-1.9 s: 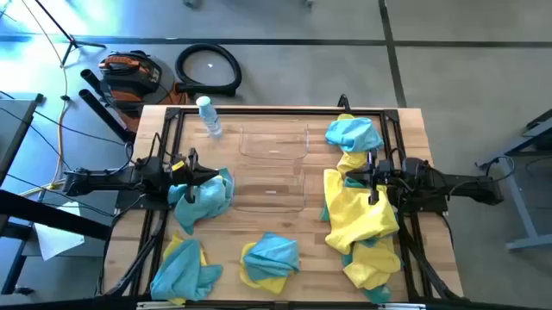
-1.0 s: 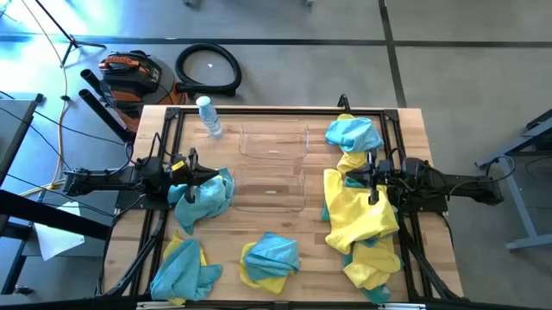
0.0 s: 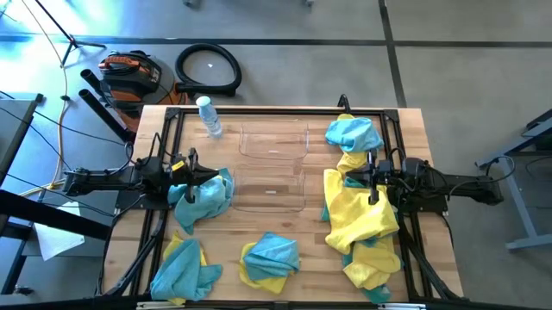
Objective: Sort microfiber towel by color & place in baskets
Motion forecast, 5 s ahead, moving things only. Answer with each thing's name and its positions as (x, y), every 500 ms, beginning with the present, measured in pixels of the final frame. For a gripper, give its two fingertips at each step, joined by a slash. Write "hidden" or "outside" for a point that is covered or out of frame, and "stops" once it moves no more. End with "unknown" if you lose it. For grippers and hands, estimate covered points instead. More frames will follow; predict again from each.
robot's right gripper: (346, 174)/(346, 174) (346, 174)/(346, 174) (346, 174)/(346, 174) (346, 173)/(346, 173) (350, 164)/(350, 164) (363, 137)/(363, 137) (358, 171)/(358, 171) (360, 206)/(365, 203) (363, 224)/(374, 218) (362, 229)/(372, 225) (364, 228)/(365, 228)

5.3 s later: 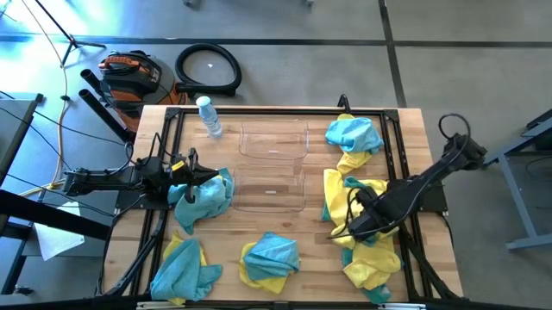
yellow microfiber towel 1: (359, 214) (330, 186) (292, 137) (285, 139) (279, 144) stops
robot's right gripper: (370, 218)/(370, 218) (344, 177)/(344, 177) (304, 129)/(304, 129) (276, 123)/(276, 123) (272, 133)/(272, 133) (273, 141)/(273, 141) (273, 147)/(273, 147) (269, 148)/(271, 148) (266, 135)/(273, 135) (276, 142)/(283, 139) (304, 162)/(310, 158)

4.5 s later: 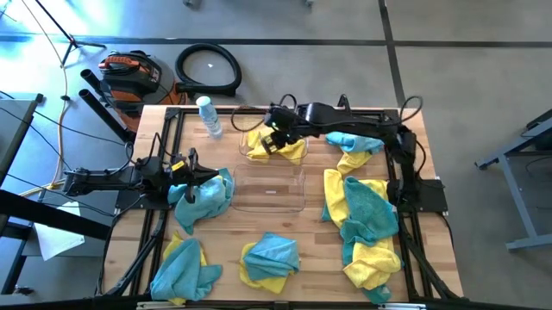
light blue microfiber towel: (202, 195) (202, 195) (202, 195) (202, 195) (202, 195) (202, 195) (202, 196) (202, 195) (204, 192) (224, 187) (247, 189)
robot's left gripper: (219, 173)/(219, 173) (218, 172)/(218, 172) (217, 152)/(217, 152) (213, 163)/(213, 163) (206, 179)/(207, 181) (194, 182)/(199, 189) (185, 187)/(189, 195) (188, 195)/(188, 196) (199, 184)/(199, 184) (220, 172)/(220, 172) (249, 172)/(249, 172)
robot's right gripper: (276, 142)/(283, 139) (304, 162)/(310, 158) (337, 180)/(340, 174) (339, 189)/(341, 182) stops

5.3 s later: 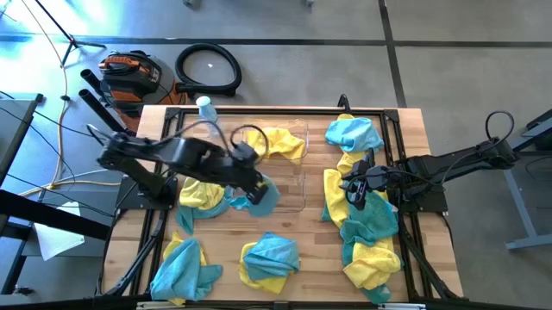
light blue microfiber towel: (257, 195) (266, 197) (274, 193) (279, 192) stops
robot's left gripper: (260, 178)/(260, 178) (284, 177)/(284, 177) (264, 182)/(264, 182) (268, 194)/(268, 194) (268, 192)/(272, 193) (267, 186)/(274, 188) (265, 178)/(271, 181) (241, 176)/(244, 180) (221, 171)/(223, 175) (216, 172)/(218, 176) (216, 172)/(218, 176)
robot's right gripper: (339, 187)/(341, 180) (339, 187)/(341, 180) (339, 187)/(341, 180) (339, 187)/(341, 180) (339, 187)/(341, 180) (339, 187)/(341, 180) (337, 185)/(340, 179) (325, 178)/(328, 172) (330, 174)/(337, 171) (333, 188)/(340, 186) (332, 194)/(335, 193)

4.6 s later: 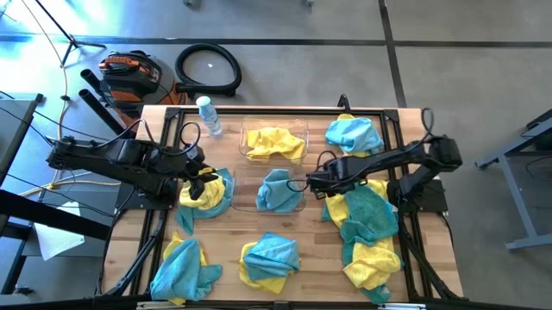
yellow microfiber towel 2: (348, 195) (350, 192) (351, 190) (341, 170) (329, 145) (302, 138) (272, 135) (275, 141) stops
teal microfiber towel: (365, 213) (364, 212) (363, 212) (354, 204) (343, 195) (341, 192) stops
robot's right gripper: (333, 190)/(340, 188) (334, 193)/(334, 193) (337, 185)/(337, 185) (343, 158)/(343, 158) (334, 120)/(334, 120) (287, 88)/(287, 88) (285, 106)/(285, 106) (269, 123)/(269, 123) (270, 139)/(270, 139) (271, 139)/(271, 139) (272, 146)/(272, 146)

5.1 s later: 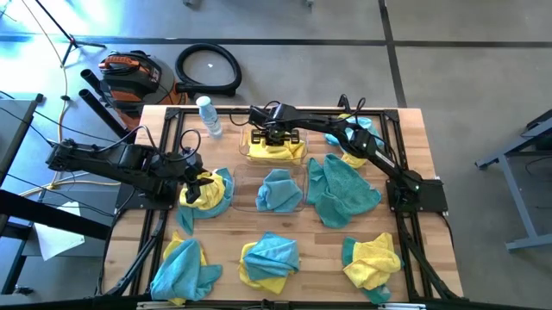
yellow microfiber towel 3: (202, 190) (202, 190) (202, 190) (202, 190) (202, 190) (202, 190) (202, 190) (202, 191) (203, 191) (210, 178) (216, 160)
robot's left gripper: (212, 175)/(213, 180) (212, 175)/(213, 180) (212, 175)/(213, 180) (212, 174)/(214, 178) (214, 178)/(216, 181) (211, 176)/(213, 179) (206, 172)/(211, 175) (204, 185)/(213, 187) (209, 189)/(210, 189) (206, 171)/(206, 171) (231, 132)/(231, 132)
robot's right gripper: (272, 146)/(272, 146) (271, 146)/(276, 146) (276, 134)/(282, 133) (294, 134)/(298, 131) (311, 134)/(314, 131) (340, 164)/(343, 162) (343, 173)/(346, 172) stops

